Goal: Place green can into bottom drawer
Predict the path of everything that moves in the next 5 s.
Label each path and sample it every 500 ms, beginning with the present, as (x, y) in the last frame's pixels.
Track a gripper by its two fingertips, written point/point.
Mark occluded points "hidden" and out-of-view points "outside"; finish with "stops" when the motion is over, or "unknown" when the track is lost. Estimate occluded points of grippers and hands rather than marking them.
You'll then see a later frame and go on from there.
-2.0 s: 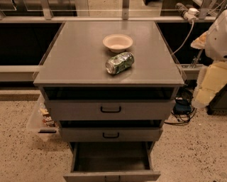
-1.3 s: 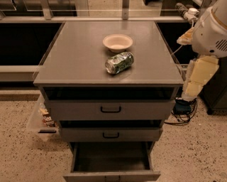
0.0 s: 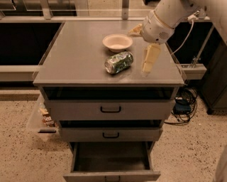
green can: (119, 63) (119, 63) (119, 63) (119, 63) (119, 63) (118, 63) (117, 62) (117, 62) (117, 62) (118, 63) (125, 55)
robot gripper: (128, 34)/(145, 75) (130, 34)/(145, 75) (126, 35)/(141, 74) (120, 38)/(134, 73) (115, 43)/(127, 74) (111, 49)/(120, 72) (111, 53)/(117, 70) (111, 53)/(117, 69) (111, 54)/(117, 70) (113, 55)/(118, 71) (123, 47)/(126, 64)

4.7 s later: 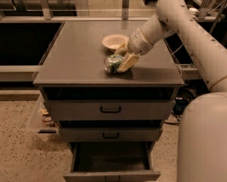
green can: (118, 63) (125, 51) (127, 48) (124, 55) (110, 69) (106, 85) (107, 87) (117, 108) (124, 120) (129, 128) (133, 134)
robot gripper: (114, 55)/(118, 71) (123, 42)/(126, 61) (125, 39)/(127, 60) (123, 45)/(124, 67) (110, 58)/(109, 82) (108, 75)/(101, 97) (109, 78)/(100, 98) (121, 100)/(111, 118) (128, 113)/(117, 129) (133, 121)/(121, 136) (138, 128)/(126, 140)

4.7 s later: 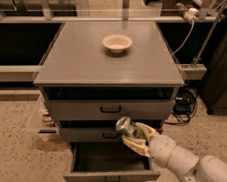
green can: (130, 130) (135, 136) (139, 141) (143, 145) (143, 148) (142, 151) (141, 157) (141, 157) (140, 157) (136, 157) (130, 157)
robot gripper: (135, 124)/(123, 138) (140, 130)/(128, 141) (144, 136)/(133, 145) (147, 141)/(137, 148) (147, 144)/(138, 149) (147, 148)/(137, 151) (144, 155)/(135, 155) (144, 154)/(136, 155) (143, 155)/(135, 155) (139, 156)/(133, 155) (132, 158)/(127, 155)

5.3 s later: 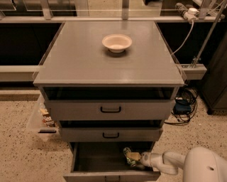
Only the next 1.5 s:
robot gripper: (132, 158)/(127, 155) (133, 158)/(128, 154) (135, 162)/(128, 154) (137, 165)/(128, 153)

